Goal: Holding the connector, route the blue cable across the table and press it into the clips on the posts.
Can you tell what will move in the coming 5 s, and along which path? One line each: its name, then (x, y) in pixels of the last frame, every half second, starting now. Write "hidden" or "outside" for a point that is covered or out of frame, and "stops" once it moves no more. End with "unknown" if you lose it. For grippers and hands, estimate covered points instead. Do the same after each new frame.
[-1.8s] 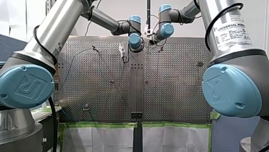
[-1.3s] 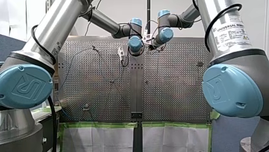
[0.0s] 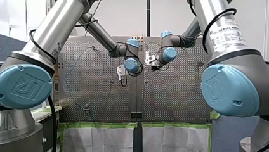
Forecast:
thin blue cable with connector: (102, 75) (106, 76) (107, 76) (108, 76) (111, 76) (113, 76) (114, 76) (115, 76) stops
robot's left gripper: (137, 70) (138, 82) (142, 82) (142, 84) (140, 81) (138, 81) (138, 83) (142, 77) (147, 76) (157, 74) (160, 80)
robot's right gripper: (153, 68) (155, 77) (158, 81) (159, 81) (162, 80) (164, 79) (165, 79) (169, 79) (172, 77) (173, 74) (173, 73)

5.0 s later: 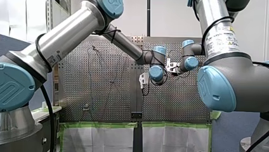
robot's left gripper: (160, 80) (161, 81) (160, 80) (159, 80) (157, 80) (158, 79) (157, 79) (158, 76) (158, 66) (158, 62) (157, 56)
robot's right gripper: (173, 73) (173, 73) (173, 73) (172, 73) (171, 73) (171, 73) (170, 73) (170, 71) (170, 58) (169, 51) (170, 46)

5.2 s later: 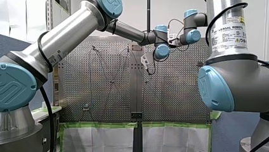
robot's left gripper: (156, 56) (154, 53) (153, 52) (153, 55) (155, 56) (158, 55) (160, 52) (157, 44) (151, 39) (146, 32) (147, 45)
robot's right gripper: (170, 44) (171, 44) (172, 45) (174, 48) stops

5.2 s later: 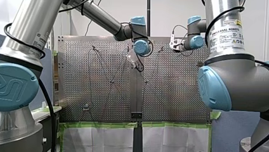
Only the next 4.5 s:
robot's left gripper: (146, 48) (143, 55) (141, 60) (138, 66) (134, 71) (129, 76) (124, 80) (122, 81) stops

